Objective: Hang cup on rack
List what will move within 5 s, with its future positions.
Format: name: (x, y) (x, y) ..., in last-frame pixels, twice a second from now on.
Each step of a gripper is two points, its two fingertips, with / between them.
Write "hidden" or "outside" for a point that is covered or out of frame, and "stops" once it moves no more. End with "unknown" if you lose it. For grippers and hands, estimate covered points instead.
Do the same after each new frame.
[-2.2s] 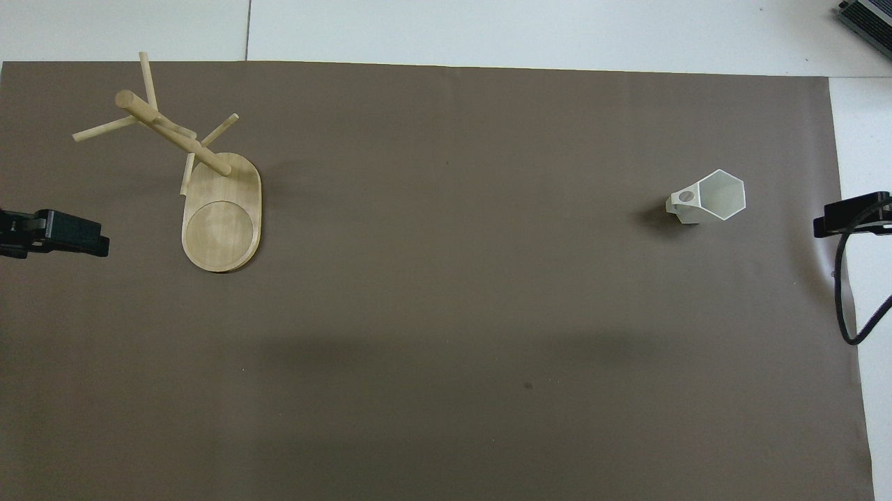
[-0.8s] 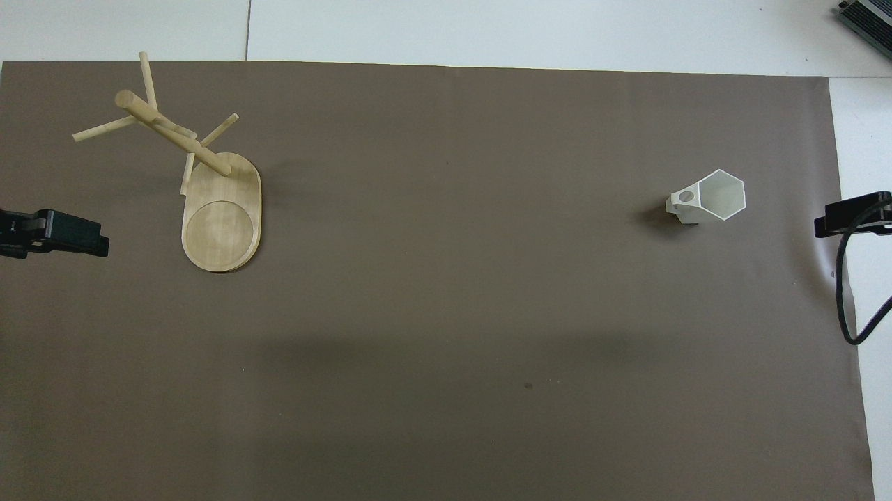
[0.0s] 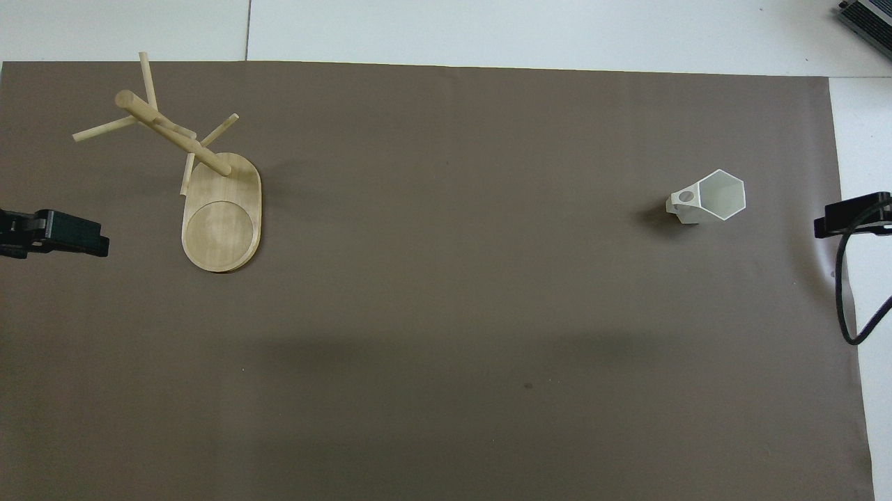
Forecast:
robot's right gripper: outside/(822, 229) outside/(819, 230) outside/(819, 230) outside/(819, 230) outside/(820, 230) outside/(824, 230) (885, 200)/(811, 195) (849, 199)/(784, 194) (834, 188)/(774, 186) (821, 182)/(764, 181) (805, 183)/(750, 181)

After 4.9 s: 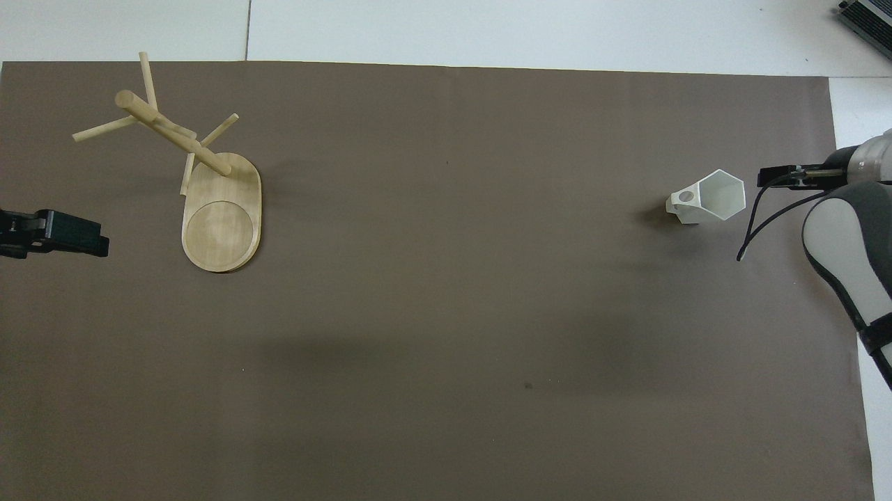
white faceted cup: (709, 199) (709, 199) (709, 199) (709, 199) (709, 199) (710, 199) (715, 203) (717, 202) (707, 194) (687, 182) (631, 174)
robot's left gripper: (96, 246)/(18, 249) (96, 246)/(18, 249) (96, 246)/(18, 249) (96, 246)/(18, 249) (96, 246)/(18, 249) (96, 246)/(18, 249) (96, 246)/(18, 249) (96, 246)/(18, 249) (96, 246)/(18, 249) (96, 248)/(18, 251) (93, 288)/(11, 303)
robot's right gripper: (809, 182)/(754, 180) (795, 186)/(742, 185) (779, 192)/(727, 195) (776, 194)/(725, 200) (772, 196)/(724, 202) (761, 198)/(728, 202) (748, 200)/(736, 202) (743, 199)/(740, 199) (737, 196)/(735, 196) (700, 179)/(697, 179) (644, 179)/(643, 179)

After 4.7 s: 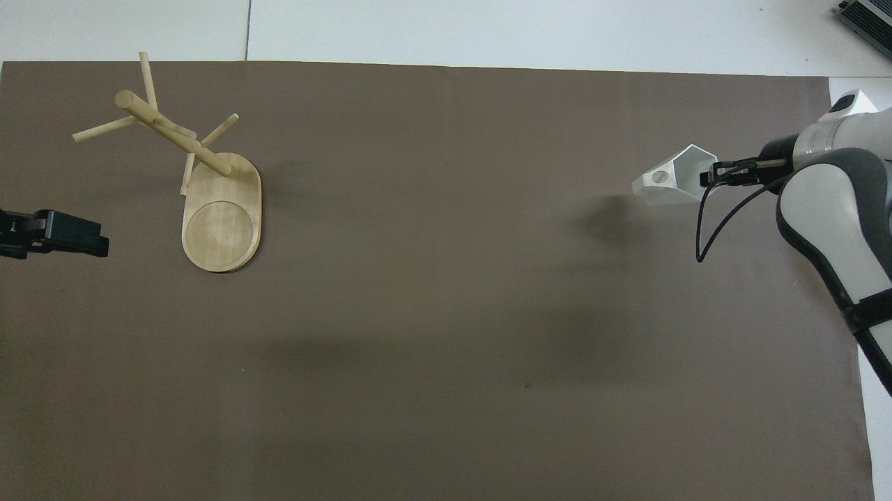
white faceted cup: (679, 177) (594, 172) (509, 168) (441, 186) (377, 197) (357, 213) (341, 229) (336, 235) stops
robot's left gripper: (96, 262)/(18, 265) (107, 305)/(26, 342) (185, 327)/(124, 396) (233, 255)/(228, 335) (261, 237)/(280, 311) (272, 220)/(295, 291) (273, 208)/(298, 275) (290, 211)/(313, 281) (306, 212)/(328, 282) (317, 216)/(338, 280) (324, 221)/(339, 270)
robot's right gripper: (674, 178)/(672, 178) (616, 178)/(614, 178) (541, 174)/(538, 174) (472, 191)/(470, 191) (414, 207)/(411, 207) (393, 224)/(390, 224) (377, 240)/(374, 240) stops

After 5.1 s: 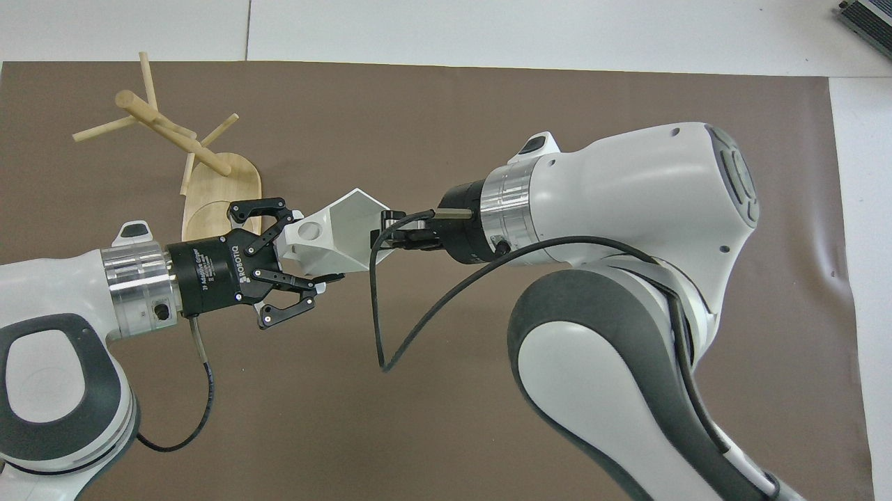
white faceted cup: (336, 235) (339, 238) (338, 247) (330, 252) (290, 244) (255, 202) (243, 181) (232, 159) (230, 147) (226, 143) (218, 141)
robot's left gripper: (324, 221)/(339, 270) (326, 222)/(340, 272) (322, 230)/(334, 279) (319, 239)/(329, 287) (274, 238)/(288, 282) (232, 211)/(259, 243) (224, 195)/(256, 219) (214, 179)/(248, 199) (217, 168)/(250, 186) (212, 166)/(246, 182) (207, 165)/(241, 179)
robot's right gripper: (377, 240)/(375, 240) (389, 240)/(366, 238) (416, 238)/(361, 235) (423, 234)/(363, 230) (473, 201)/(413, 196) (546, 167)/(490, 157) (662, 134)/(604, 130) (752, 161)/(693, 159) (838, 177)/(768, 177) (859, 199)/(786, 198) (883, 212)/(807, 210)

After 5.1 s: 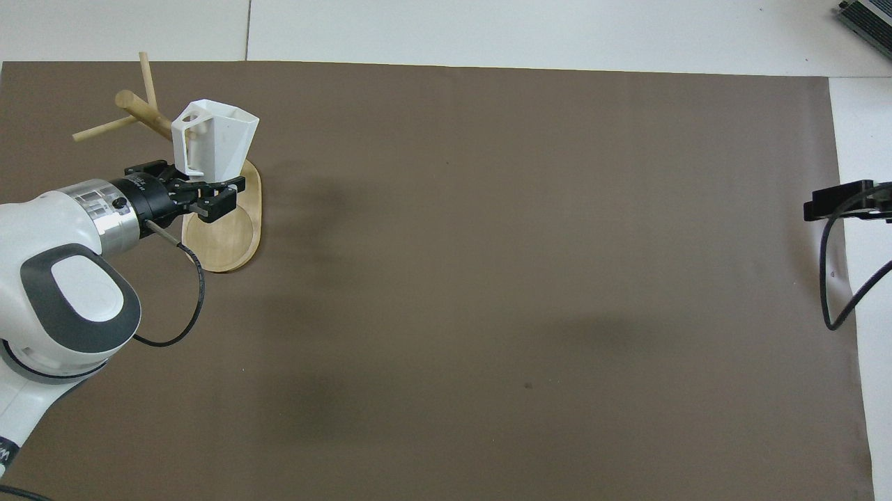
white faceted cup: (216, 141) (212, 140) (208, 139) (202, 137) stops
robot's left gripper: (204, 165)/(238, 179) (199, 164)/(234, 176) (199, 165)/(234, 175) (192, 162)/(227, 169) (192, 163)/(227, 169) (185, 164)/(233, 174) (166, 167)/(212, 188) (130, 180)/(177, 220) (90, 155)/(117, 223) (98, 163)/(66, 225) (103, 190)/(38, 226)

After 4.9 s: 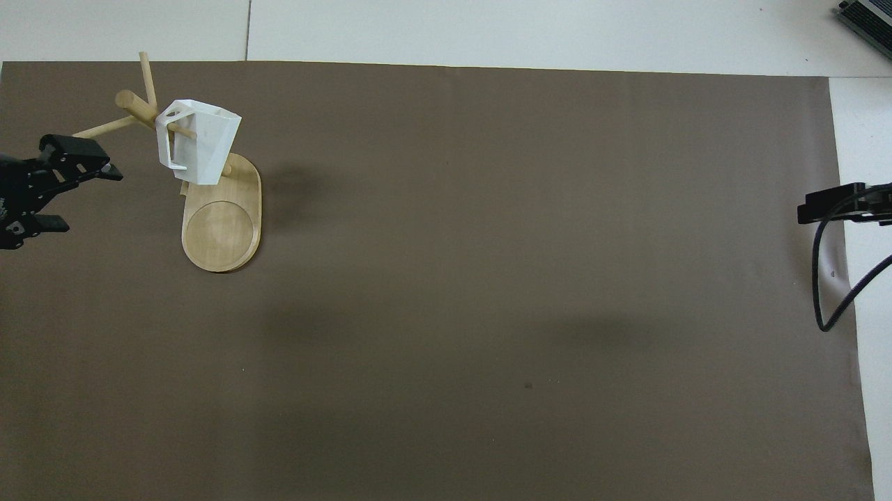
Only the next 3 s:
robot's left gripper: (110, 176)/(56, 222) (97, 238)/(16, 248) (101, 245)/(18, 246) (92, 239)/(8, 241) (79, 239)/outside (87, 251)/(3, 253) (85, 253)/(1, 255)

